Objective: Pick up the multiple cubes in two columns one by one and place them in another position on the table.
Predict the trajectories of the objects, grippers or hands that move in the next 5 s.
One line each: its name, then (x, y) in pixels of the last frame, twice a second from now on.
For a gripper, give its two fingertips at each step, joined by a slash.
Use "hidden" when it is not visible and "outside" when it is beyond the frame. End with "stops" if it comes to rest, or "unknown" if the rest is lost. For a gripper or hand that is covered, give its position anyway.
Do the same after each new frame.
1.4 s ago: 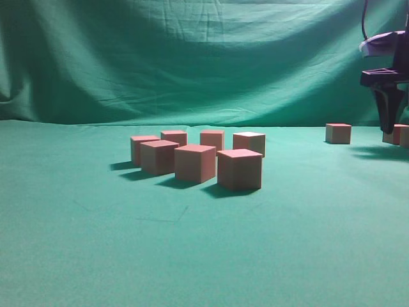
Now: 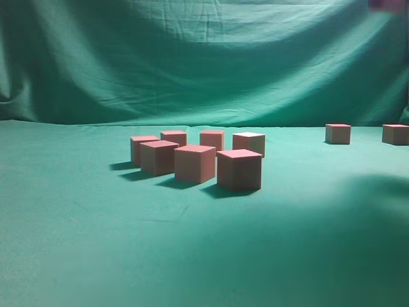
pink cube: (391, 1) (332, 45) (273, 89) (238, 130) (246, 161) (242, 184) stops
black robot gripper: (375, 8)/(407, 8) (312, 57)/(347, 54) (249, 107)/(286, 101) (215, 149)/(251, 143) (230, 182)/(261, 173) (226, 201)/(257, 192) (219, 195)/(264, 180) (204, 179)/(281, 150) (238, 74)/(316, 65) (297, 60)/(361, 56) (315, 91)/(368, 89)

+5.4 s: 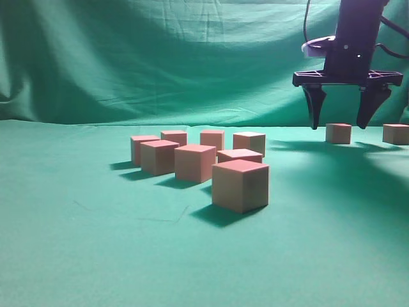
pink cube: (338, 134) (338, 132) (335, 98) (334, 79) hidden hidden (193, 69) (175, 123) (168, 174) (160, 181) (160, 187)
black robot gripper: (314, 129)/(362, 129) (310, 134)/(352, 134) (316, 103)/(347, 101) (319, 85)/(344, 82) outside outside (157, 95)/(201, 80) (144, 149)/(182, 134) (140, 203)/(172, 183) (131, 210)/(165, 191) (132, 216)/(165, 196)

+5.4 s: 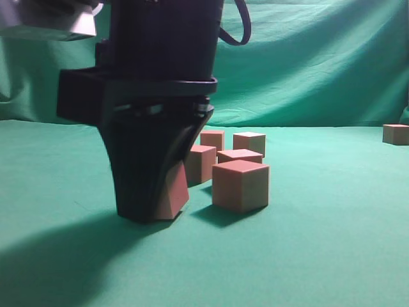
pink cube: (396, 134) (396, 134) (396, 134) (396, 134) (396, 134) (396, 134) (396, 134) (396, 134) (390, 109) (386, 95) hidden
black robot gripper: (134, 221)/(166, 200) (135, 223)/(169, 196) (115, 191)/(168, 155) outside outside (392, 76)/(408, 76) (379, 105)/(408, 105) (369, 137)/(408, 137) (372, 115)/(404, 114) (373, 101)/(401, 100) outside

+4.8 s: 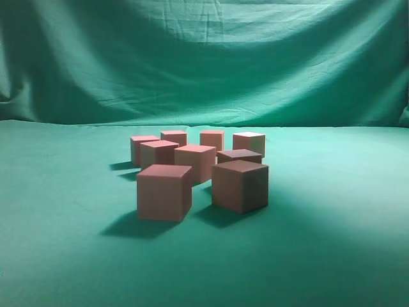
pink cube: hidden hidden (75, 100) (78, 134) (86, 167) (94, 183) (98, 184) stops
black robot gripper: outside outside (42, 125)/(97, 119) (50, 158)/(101, 150) (62, 191)/(108, 180) (71, 207)/(115, 194) (75, 209)/(121, 193) outside outside outside outside

